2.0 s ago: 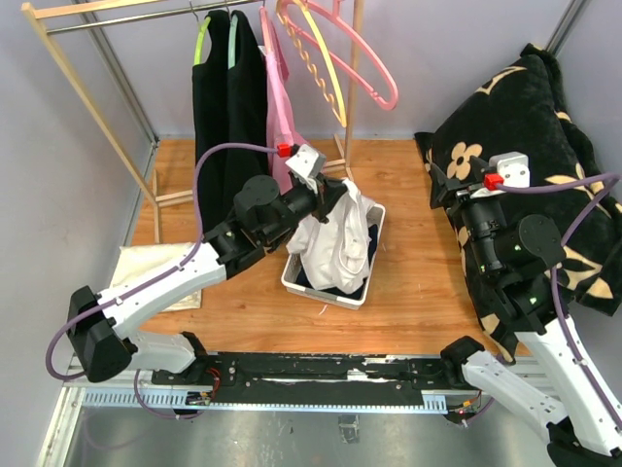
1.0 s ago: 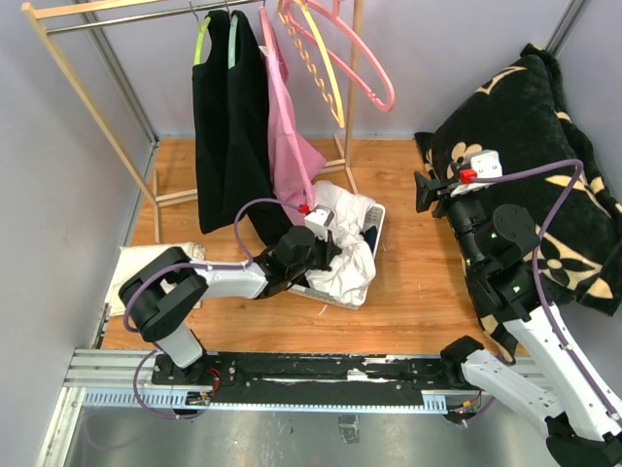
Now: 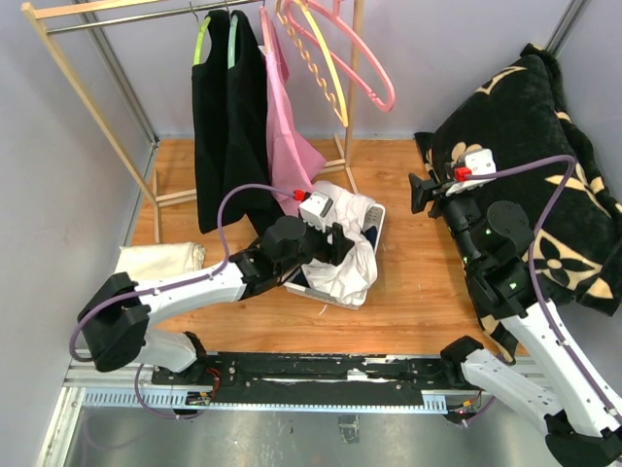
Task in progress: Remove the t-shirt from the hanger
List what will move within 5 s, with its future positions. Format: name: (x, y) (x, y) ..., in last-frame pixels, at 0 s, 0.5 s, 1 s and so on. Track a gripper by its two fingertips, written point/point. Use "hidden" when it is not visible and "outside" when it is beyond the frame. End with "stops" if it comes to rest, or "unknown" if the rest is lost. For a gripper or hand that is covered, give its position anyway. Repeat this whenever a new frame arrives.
pink t-shirt: (289, 134) (289, 134) (289, 134) (289, 135) (290, 136) (290, 136) (293, 137) (296, 137) (301, 134) (305, 130) (308, 127)
pink hanger with metal hook: (271, 54) (271, 54) (271, 54) (271, 54) (272, 54) (272, 54) (277, 54) (284, 54) (289, 53) (293, 51) (294, 50)
robot's left gripper: (333, 230)/(354, 241) (321, 215)/(341, 229) (280, 200)/(313, 215) (257, 207)/(290, 219) (244, 212)/(277, 223) (239, 213)/(272, 223) (241, 215)/(274, 225) stops
robot's right gripper: (411, 172)/(444, 163) (391, 151)/(420, 139) (326, 119)/(353, 102) (268, 96)/(294, 76) (249, 79)/(278, 64) (256, 79)/(283, 68) (274, 80)/(294, 72) (280, 80)/(298, 72) (292, 78)/(321, 67) (301, 78)/(321, 71) (306, 78)/(310, 77)

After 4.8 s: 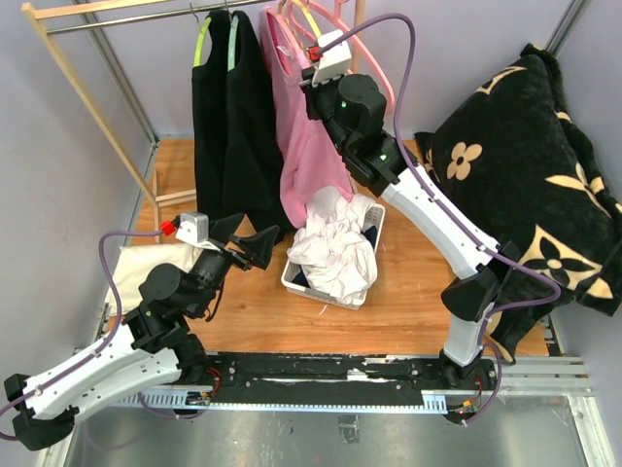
pink t-shirt: (307, 127) (311, 126) (311, 125) (307, 127) (304, 127) (308, 127) (324, 141) (341, 162) (356, 181) (364, 192) (365, 194)
pink hanger with metal hook: (294, 51) (294, 48) (293, 47) (289, 47) (287, 46) (291, 45) (309, 63) (332, 92) (353, 118) (364, 135) (365, 137)
robot's left gripper: (244, 214)/(277, 224) (244, 214)/(277, 224) (246, 214)/(279, 224) (247, 214)/(281, 224) (247, 213)/(281, 223) (249, 210)/(282, 221) (254, 183)/(291, 194) (280, 134)/(324, 146) (297, 103)/(339, 114) (304, 99)/(341, 110) (327, 107)/(332, 109)
robot's right gripper: (305, 79)/(311, 76) (305, 73)/(314, 70) (303, 73)/(308, 71) (299, 71)/(303, 70) (296, 72)/(301, 70) (300, 68)/(305, 66) (328, 96)/(333, 94) (381, 143)/(385, 140) (401, 177)/(406, 174) (406, 185)/(410, 181) (407, 188)/(412, 185)

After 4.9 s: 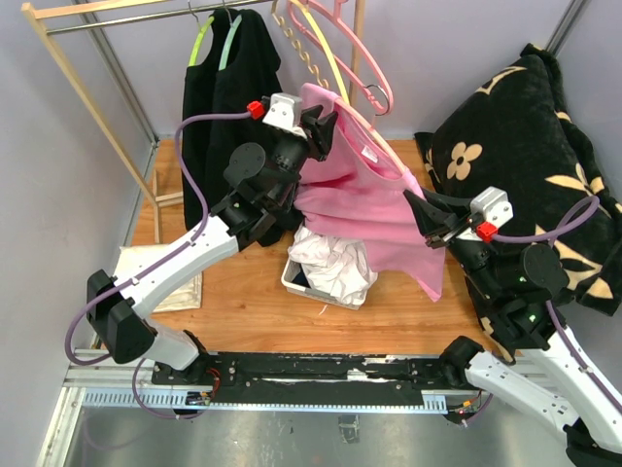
pink t-shirt: (365, 194) (364, 193) (360, 195) (358, 197) (357, 198) (355, 199) (354, 199) (353, 193) (352, 186) (351, 184) (350, 181)
pink hanger with metal hook: (365, 138) (362, 133) (358, 136) (357, 140) (357, 143) (357, 145) (357, 146) (348, 132) (340, 119) (337, 115) (332, 110)
robot's left gripper: (322, 106)/(336, 111) (351, 118)/(352, 119) (346, 141)/(358, 155) (319, 114)/(349, 138) (345, 106)/(369, 130) (359, 116)/(366, 124) (363, 118)/(364, 119) (348, 85)/(350, 86) (342, 76)/(344, 77) (339, 74)/(340, 75) (333, 69)/(334, 70)
robot's right gripper: (407, 188)/(412, 185) (403, 186)/(408, 183) (393, 180)/(397, 177) (390, 184)/(395, 181) (389, 188)/(393, 185) (389, 189)/(393, 186) (380, 196)/(406, 177) (395, 209)/(425, 188) (404, 223)/(425, 210) (411, 219)/(422, 213) (415, 213)/(420, 211)

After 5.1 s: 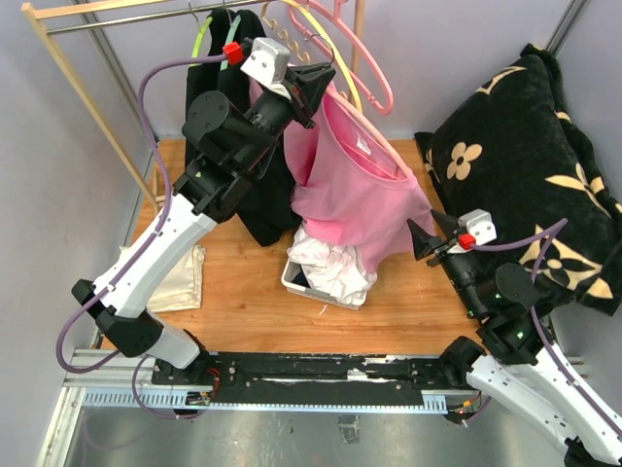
pink t-shirt: (350, 180) (351, 182) (344, 185) (337, 188) (330, 192) (327, 199) (328, 202) (328, 202) (330, 200) (333, 196) (336, 193)
pink hanger with metal hook: (331, 109) (330, 110) (331, 119) (333, 128) (332, 139) (333, 156) (339, 167) (345, 170) (352, 171) (358, 171) (366, 169)
robot's left gripper: (331, 66)/(332, 66) (331, 68)/(332, 69) (335, 54)/(336, 55) (336, 63)/(338, 64) (329, 89)/(330, 90) (335, 113)/(336, 114) (348, 126)/(349, 127) (356, 134)/(357, 134) (348, 125)/(366, 139) (323, 137)/(349, 159) (331, 149)/(355, 166)
robot's right gripper: (409, 217)/(429, 208) (414, 213)/(427, 208) (415, 212)/(416, 211) (405, 217)/(419, 214) (417, 209)/(447, 203) (430, 189)/(461, 174) (371, 202)/(395, 182) (371, 197)/(382, 188) (377, 195)/(380, 193) (386, 196)/(389, 194) (388, 196)/(391, 194)

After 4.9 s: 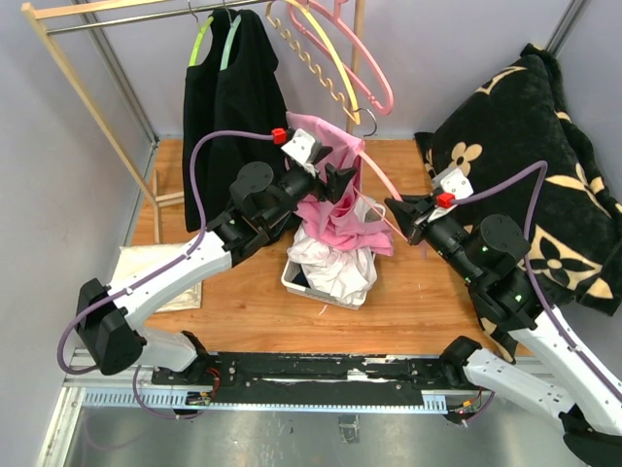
pink t-shirt: (335, 194) (337, 190) (340, 188) (342, 188) (341, 197) (341, 197) (340, 197) (339, 196) (335, 184) (330, 178) (326, 172)
pink hanger with metal hook: (363, 169) (384, 168) (400, 171) (406, 176) (406, 180) (406, 180) (406, 180) (406, 181) (419, 182) (440, 176) (461, 170)
robot's left gripper: (331, 149)/(356, 167) (338, 133)/(339, 134) (330, 97)/(330, 97) (340, 93)/(345, 95) (329, 87)/(330, 88) (337, 119)/(353, 132) (341, 132)/(357, 145) (344, 127)/(345, 128) (324, 94)/(324, 95) (326, 101)/(327, 101) (325, 96)/(325, 96)
robot's right gripper: (388, 196)/(391, 194) (396, 199)/(399, 197) (428, 214)/(431, 212) (431, 219)/(434, 217) (430, 220)/(434, 218) (429, 220)/(433, 217) (424, 219)/(427, 216) (427, 219)/(430, 217) (445, 229)/(448, 227) (453, 231)/(457, 229) (479, 218)/(483, 216)

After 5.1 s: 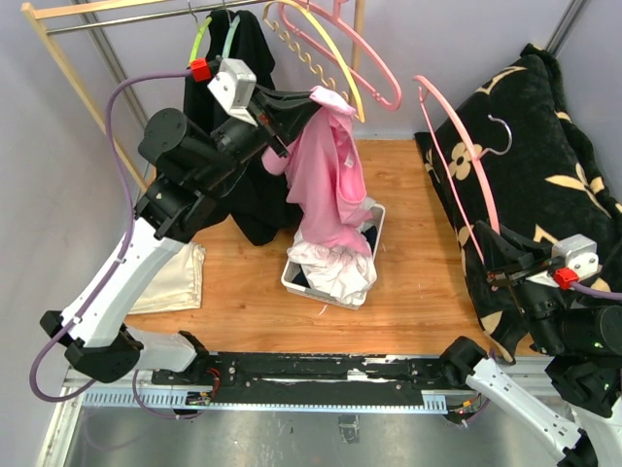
pink t-shirt: (325, 170) (336, 186) (347, 146) (341, 119) (352, 150) (354, 198) (342, 212) (345, 224) (346, 229) stops
pink hanger with metal hook: (466, 168) (466, 167) (476, 168) (484, 168) (483, 169) (474, 170) (458, 169) (451, 162) (448, 153) (443, 149) (444, 144)
robot's left gripper: (321, 96)/(322, 97) (348, 119)/(348, 120) (358, 53)/(359, 54) outside (378, 40)/(379, 41) (363, 121)/(363, 122) (329, 146)/(329, 146) (333, 191)/(334, 192) (349, 245)/(350, 245) (358, 256)/(361, 258) (353, 229)/(372, 246)
robot's right gripper: (480, 217)/(485, 216) (479, 215)/(484, 214) (486, 217)/(490, 216) (493, 220)/(497, 219) (493, 221)/(498, 219) (483, 217)/(487, 216) (464, 209)/(468, 208) (460, 206)/(464, 204) (456, 198)/(461, 197) stops

